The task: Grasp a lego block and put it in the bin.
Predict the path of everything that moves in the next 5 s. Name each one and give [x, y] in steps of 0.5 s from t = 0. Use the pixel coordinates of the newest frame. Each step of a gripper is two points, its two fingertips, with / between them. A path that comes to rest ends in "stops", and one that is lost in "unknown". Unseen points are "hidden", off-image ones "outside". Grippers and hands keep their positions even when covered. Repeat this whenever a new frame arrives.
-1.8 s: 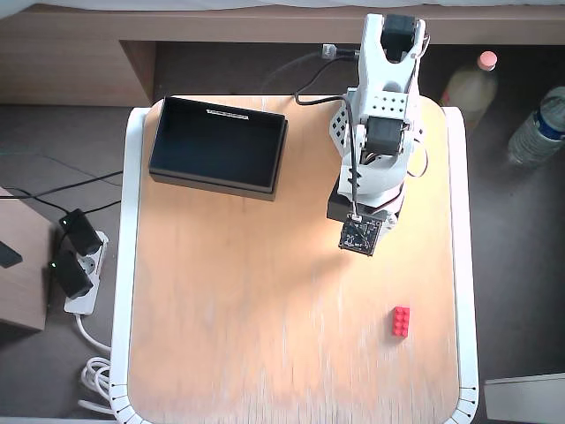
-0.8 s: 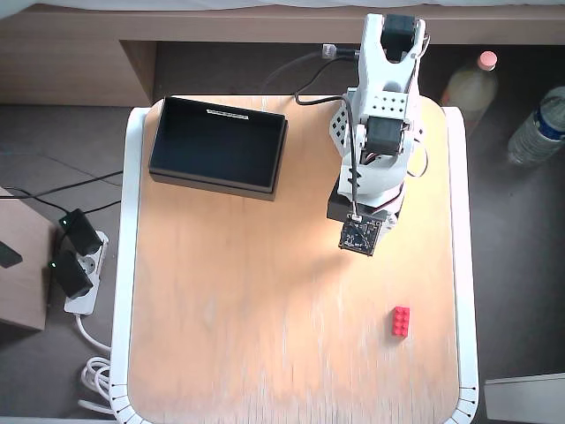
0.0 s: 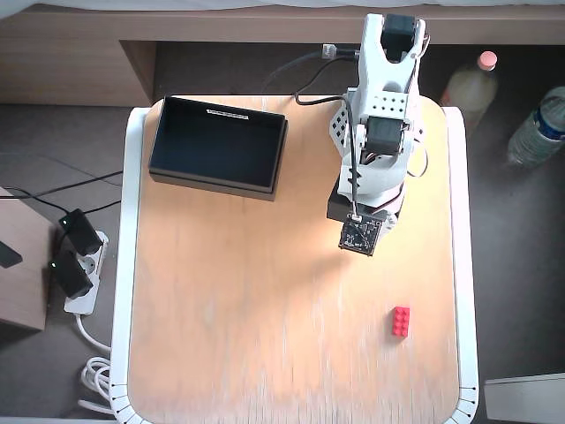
white robot gripper: [354, 245]/[364, 246] [355, 247]/[365, 248] [359, 249]/[369, 250] [370, 257]/[382, 257] [384, 285]/[402, 286] [388, 308]/[413, 311] [389, 317]/[414, 320] [389, 318]/[414, 322] [390, 320]/[414, 324] [390, 322]/[413, 326] [391, 321]/[409, 325]

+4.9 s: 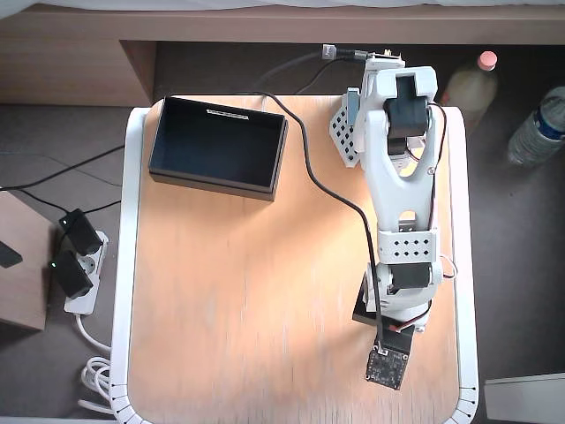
red lego brick: hidden hidden [292, 276] [236, 221] [208, 172] [205, 152] [208, 145] [210, 151] [211, 159] [213, 166] [213, 166]
white robot gripper: [391, 322]/[409, 325] [390, 318]/[408, 322] [303, 278]/[320, 287] [233, 213]/[243, 228] [208, 163]/[213, 181] [206, 143]/[209, 162] [209, 137]/[211, 156] [210, 143]/[213, 162] [212, 152]/[215, 172] [225, 170]/[229, 188] [287, 218]/[295, 228]

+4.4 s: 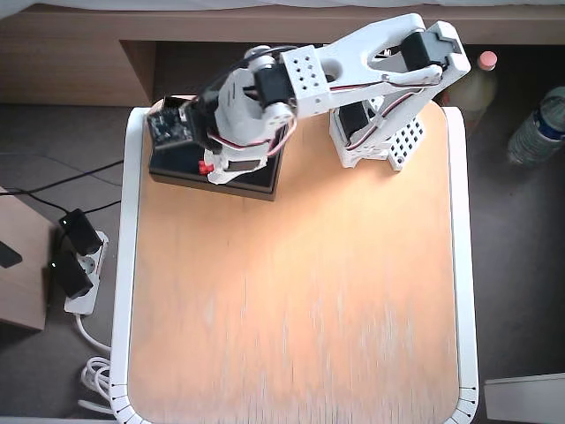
white robot gripper: [213, 160]/[216, 180] [275, 208]/[282, 220] [336, 257]/[348, 260] [349, 263]/[361, 264] [351, 257]/[362, 259] [353, 254]/[364, 256] [354, 245]/[364, 246] stops

